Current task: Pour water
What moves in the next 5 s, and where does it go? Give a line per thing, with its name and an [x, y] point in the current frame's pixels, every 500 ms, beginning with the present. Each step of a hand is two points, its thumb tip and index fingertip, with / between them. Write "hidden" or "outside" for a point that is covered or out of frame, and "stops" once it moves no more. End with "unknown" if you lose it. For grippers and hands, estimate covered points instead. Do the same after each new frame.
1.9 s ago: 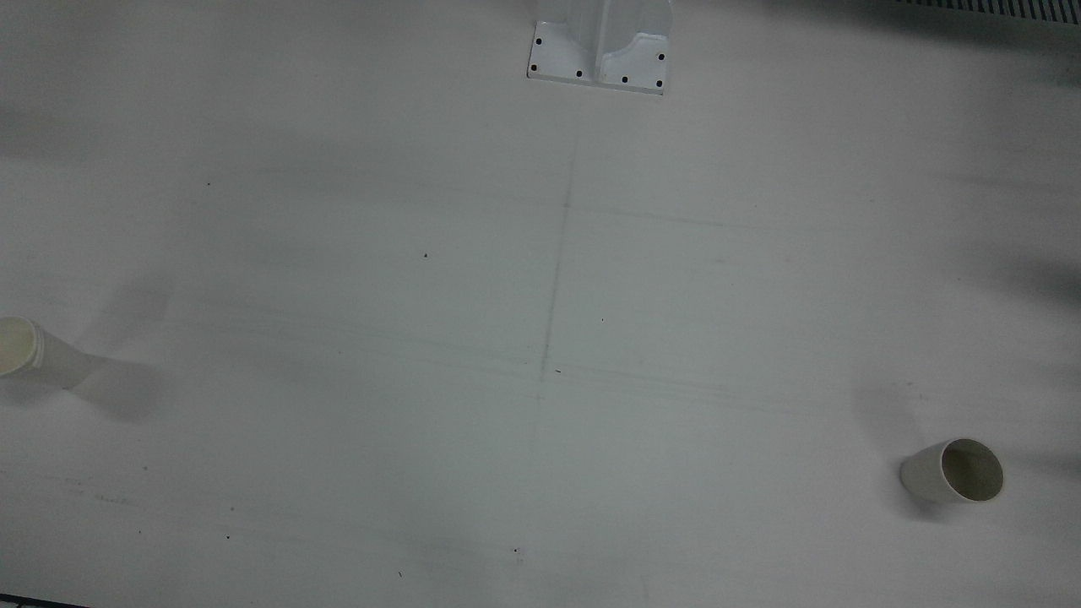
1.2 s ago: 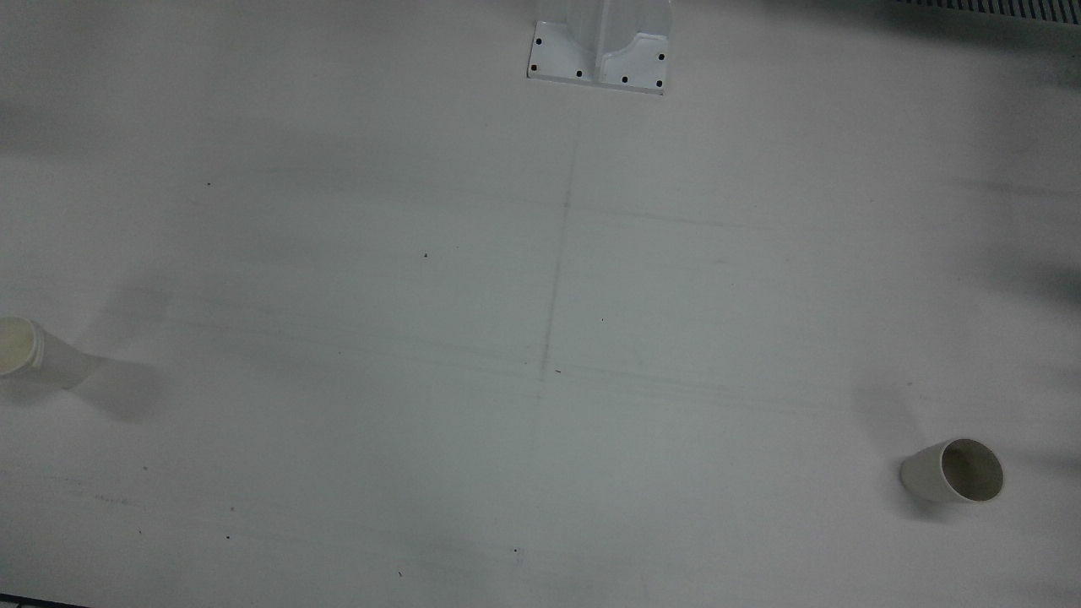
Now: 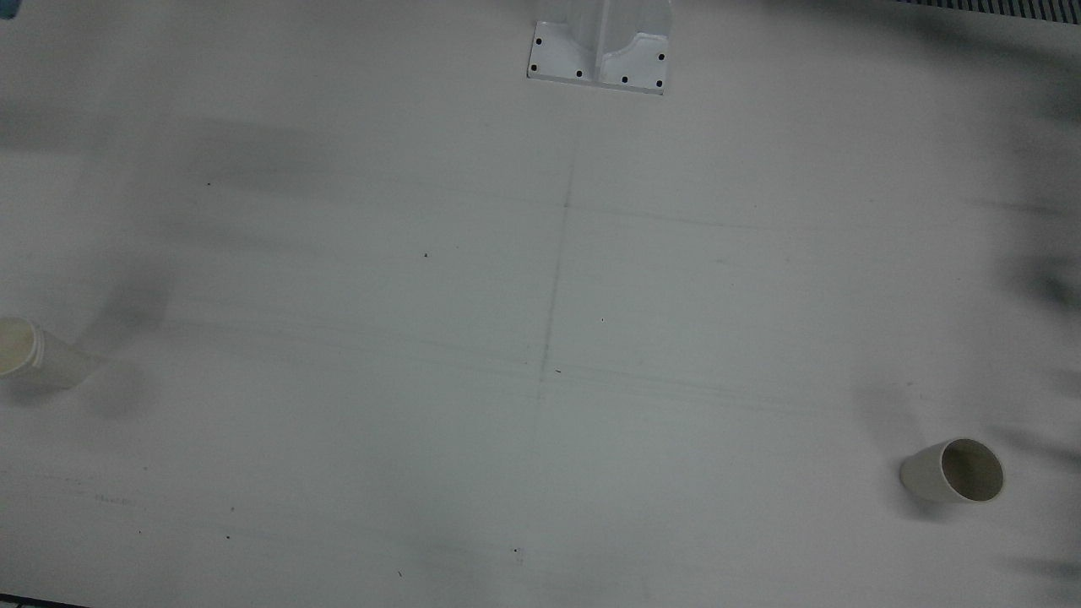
beige cup: [953, 471] [953, 471] [953, 471] [953, 471] [951, 468] [947, 459] [945, 459] [944, 463] [943, 466] [964, 468] [995, 468]
right robot hand: outside [981, 390]/[1029, 525] [971, 396]/[1015, 529] [953, 407]/[993, 535] [933, 412]/[970, 529] [907, 407]/[943, 496] [898, 414]/[933, 489] [896, 427]/[931, 495] [894, 440]/[930, 501] [912, 445]/[951, 504] [940, 447]/[983, 505]

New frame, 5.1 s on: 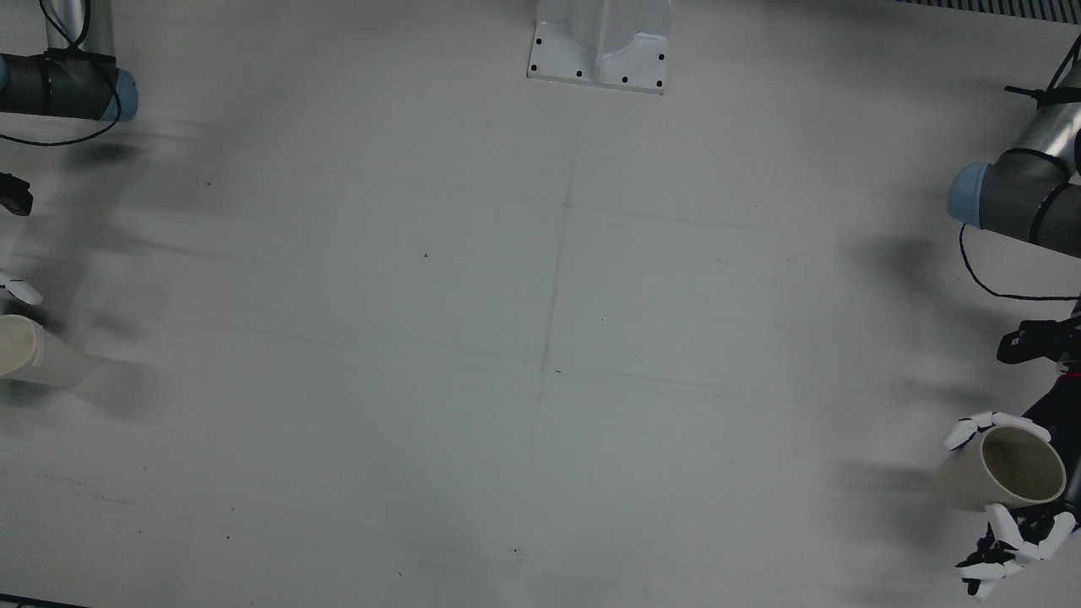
beige cup: [1002, 468] [1021, 472] [1027, 471] [1031, 468] [1035, 465] [1041, 458] [1047, 451] [1052, 447] [1055, 447] [1058, 446] [1012, 436]
left robot hand: [41, 301]/[0, 390] [67, 317]/[4, 392] [66, 314]/[4, 387] [60, 309]/[2, 382] [53, 303]/[0, 376] [61, 297]/[0, 377] [72, 290]/[0, 380] [78, 294]/[7, 381] [78, 307]/[19, 380] [78, 321]/[32, 379] [78, 328]/[39, 378]
right robot hand: [946, 448]/[990, 505] [965, 450]/[1012, 509] [972, 449]/[1020, 508] [976, 447]/[1025, 506] [981, 445]/[1031, 504] [987, 438]/[1038, 497] [993, 431]/[1045, 490] [999, 427]/[1051, 486] [1002, 426]/[1055, 484] [1006, 424]/[1059, 482] [963, 415]/[1009, 471]

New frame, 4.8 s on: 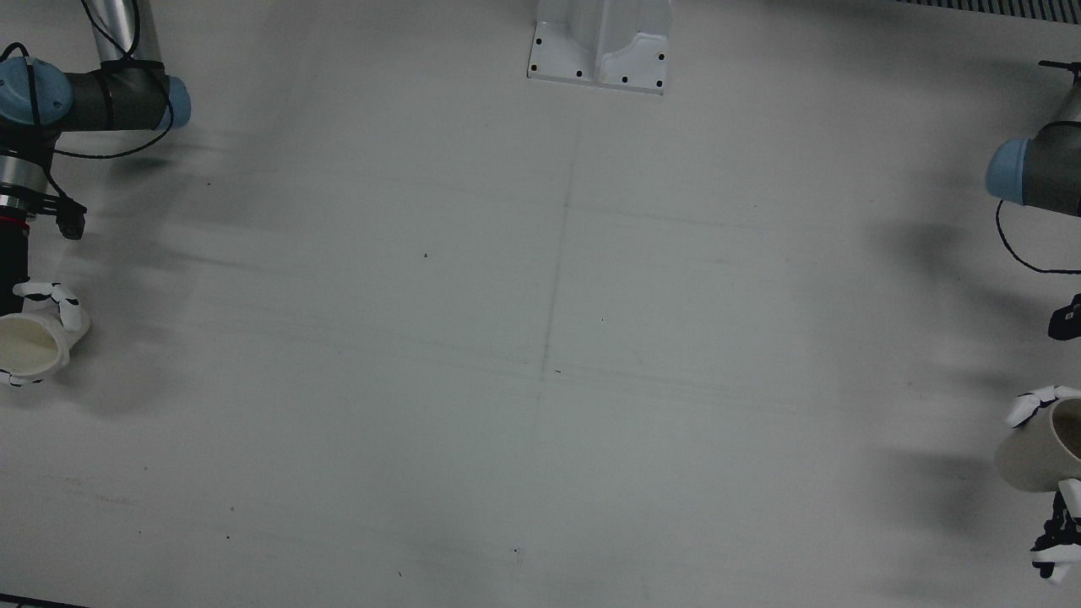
beige cup: [1059, 446] [965, 426] [871, 407] [776, 387] [694, 354] [611, 321] [554, 306] [594, 334] [636, 363] [726, 389] [880, 410]
white plastic cup with spout: [34, 343] hidden hidden hidden hidden [237, 262] [398, 305] [277, 264] [149, 221] [76, 196] hidden
left robot hand: [78, 328]/[39, 378] outside outside outside outside [257, 216]/[233, 316] [392, 257]/[391, 354] [303, 226]/[276, 318] [209, 193]/[153, 280] [155, 174]/[83, 258] outside
right robot hand: [1008, 424]/[1061, 481] [918, 406]/[957, 461] [827, 388]/[853, 441] [736, 370]/[750, 421] [676, 328]/[665, 385] [616, 286]/[581, 350] [564, 267]/[525, 335] [593, 293]/[565, 365] [624, 321]/[607, 396] [701, 349]/[700, 423] [841, 381]/[860, 444]

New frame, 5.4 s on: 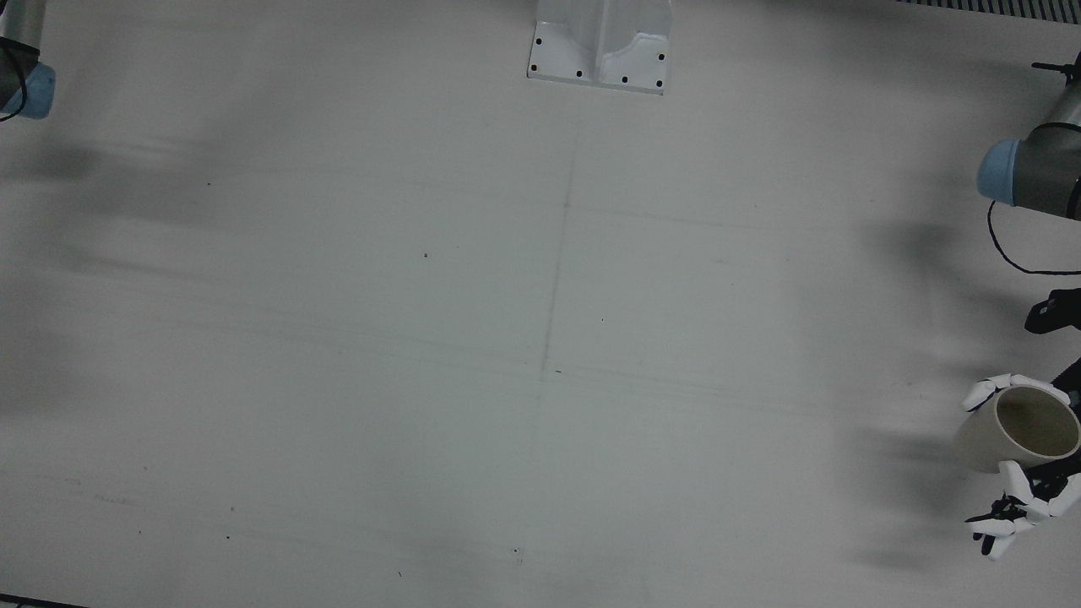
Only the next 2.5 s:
right robot hand: [964, 409]/[1003, 463] [971, 414]/[1009, 467] [978, 419]/[1014, 472] [982, 415]/[1015, 481] [982, 398]/[1011, 496] [983, 382]/[1007, 510]

